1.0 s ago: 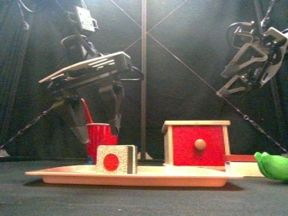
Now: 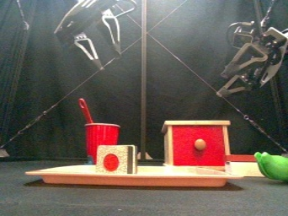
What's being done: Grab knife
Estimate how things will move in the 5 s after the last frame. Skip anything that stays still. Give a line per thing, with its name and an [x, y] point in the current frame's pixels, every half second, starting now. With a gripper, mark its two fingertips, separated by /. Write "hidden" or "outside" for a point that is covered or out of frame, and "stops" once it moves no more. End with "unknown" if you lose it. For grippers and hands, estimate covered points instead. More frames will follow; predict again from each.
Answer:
left gripper: [102, 69]/[120, 56] [86, 72]/[103, 64] [80, 75]/[97, 67] [80, 90]/[97, 81] [67, 97]/[84, 86] [72, 104]/[87, 92] [75, 105]/[89, 94] [76, 109]/[90, 99] [84, 107]/[91, 102] [85, 106]/[90, 102] [86, 103]/[90, 100]

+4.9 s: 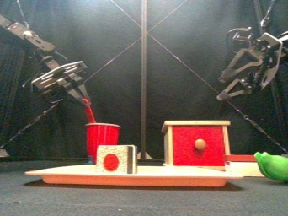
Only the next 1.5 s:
red plastic knife: [96, 129] [100, 118] [91, 107] [93, 95]
left gripper: [86, 106]/[90, 102] [86, 95]/[90, 92] [72, 82]/[76, 80] [70, 75]/[75, 72]

